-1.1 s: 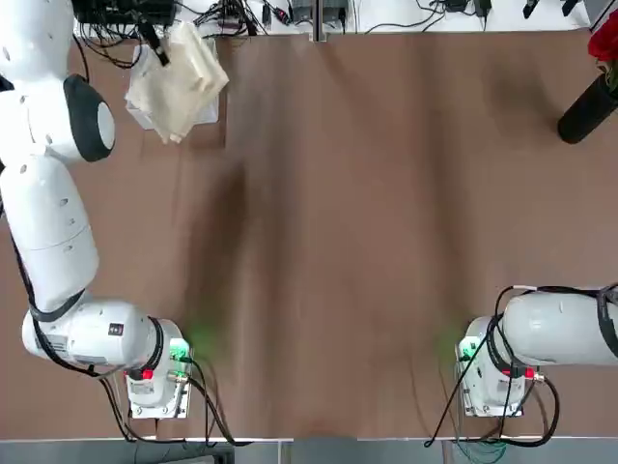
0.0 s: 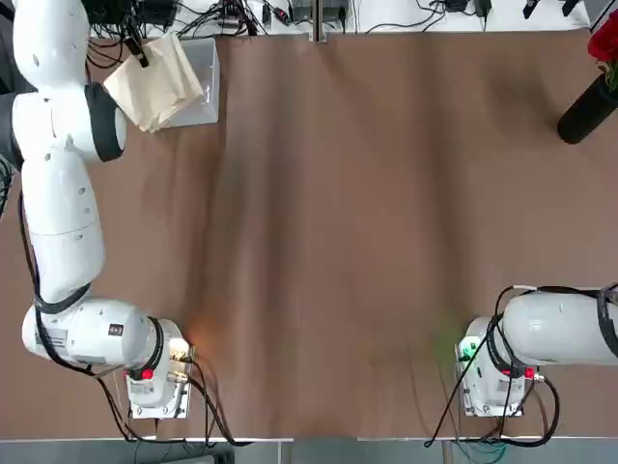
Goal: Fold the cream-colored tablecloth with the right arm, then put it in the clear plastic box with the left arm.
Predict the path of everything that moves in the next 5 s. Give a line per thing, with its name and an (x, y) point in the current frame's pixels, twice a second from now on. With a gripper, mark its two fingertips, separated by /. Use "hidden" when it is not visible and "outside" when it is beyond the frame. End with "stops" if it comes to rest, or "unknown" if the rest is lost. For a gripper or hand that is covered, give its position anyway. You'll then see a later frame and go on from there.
cream-colored folded tablecloth: (154, 82) (159, 75) (165, 69) (171, 62) (171, 69) (171, 75) (173, 73) (176, 72) stops
left gripper: (145, 66)/(148, 64) (151, 59)/(154, 58) (158, 53)/(160, 52) (164, 46)/(166, 46) (165, 55)/(167, 55) (166, 64)/(168, 63) (170, 60)/(172, 59) (175, 53)/(172, 55) (180, 46)/(172, 52) outside outside

